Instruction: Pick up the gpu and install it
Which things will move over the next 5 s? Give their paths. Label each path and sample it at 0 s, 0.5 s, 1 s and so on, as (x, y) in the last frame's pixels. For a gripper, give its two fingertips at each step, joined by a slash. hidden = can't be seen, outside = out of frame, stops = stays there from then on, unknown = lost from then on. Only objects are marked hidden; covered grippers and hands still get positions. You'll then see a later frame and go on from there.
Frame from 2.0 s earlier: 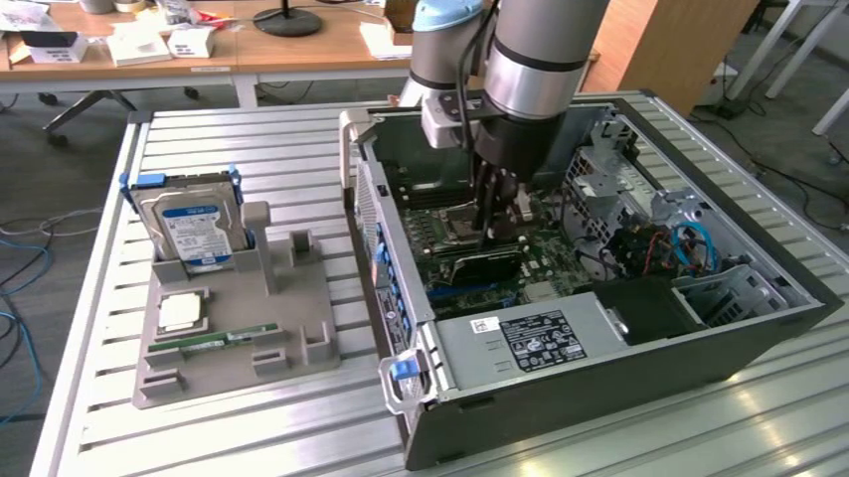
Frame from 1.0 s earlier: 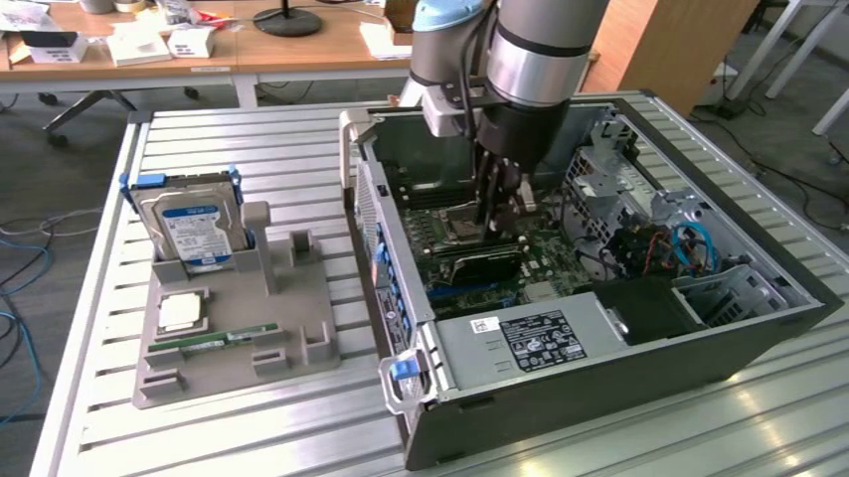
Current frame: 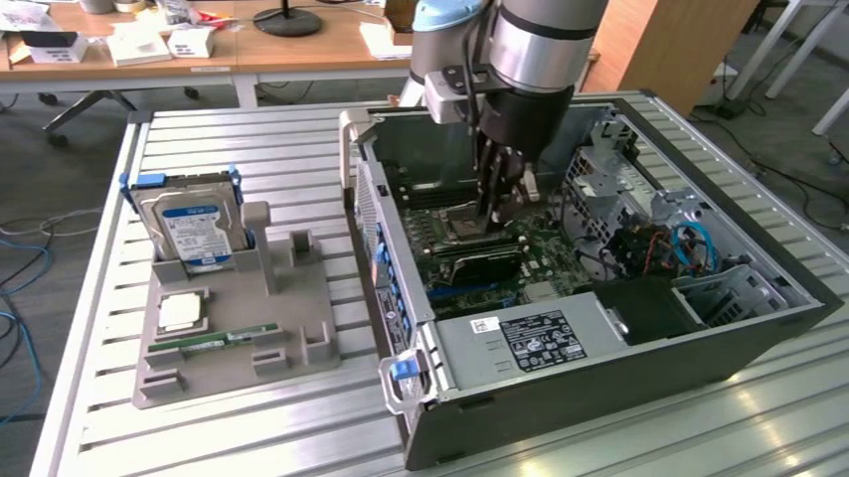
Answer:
metal CPU socket lever: (495, 224) (497, 222) (499, 221) (501, 220) (503, 220) (504, 220) (510, 219) stops

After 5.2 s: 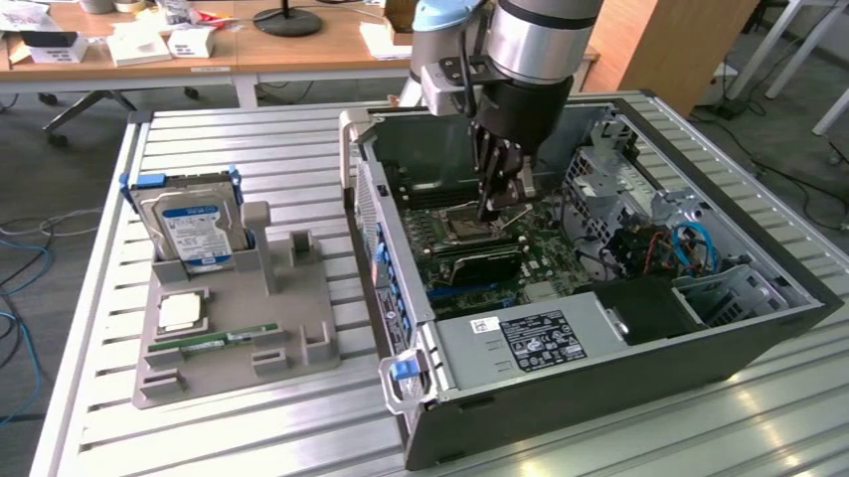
gripper: (485, 220)/(485, 221) (484, 223)/(484, 224) (483, 228)/(483, 228) (482, 233)/(482, 233) (481, 237)/(482, 237) stops

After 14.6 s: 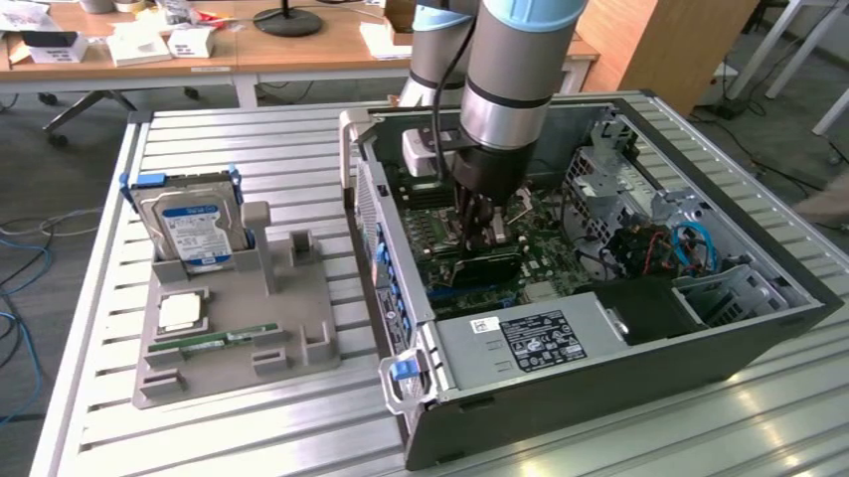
gripper: (466, 257)/(466, 257) (465, 257)/(465, 258) (465, 257)/(465, 258) (466, 253)/(466, 254) (467, 248)/(467, 248) (469, 243)/(469, 243) stops

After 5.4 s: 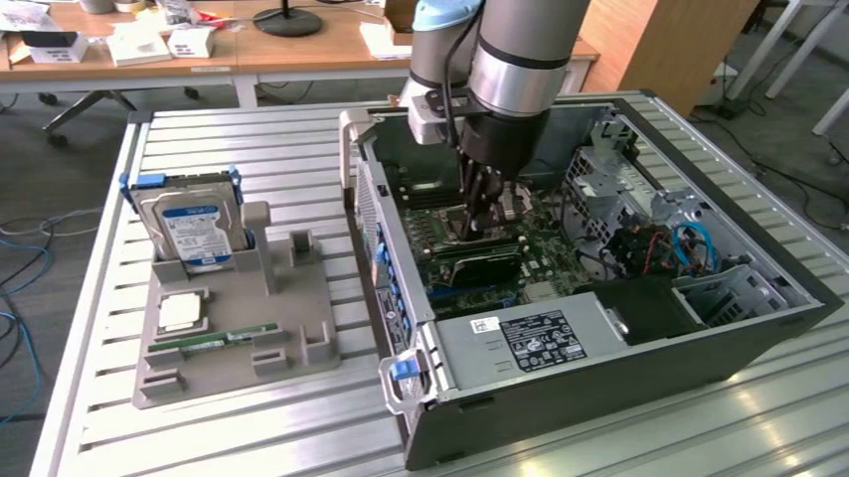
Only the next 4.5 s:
gripper: (469, 239)/(469, 240) (457, 241)/(458, 242) (446, 243)/(446, 243) (437, 244)/(437, 245) (427, 246)/(427, 246) (420, 247)/(421, 247) stops

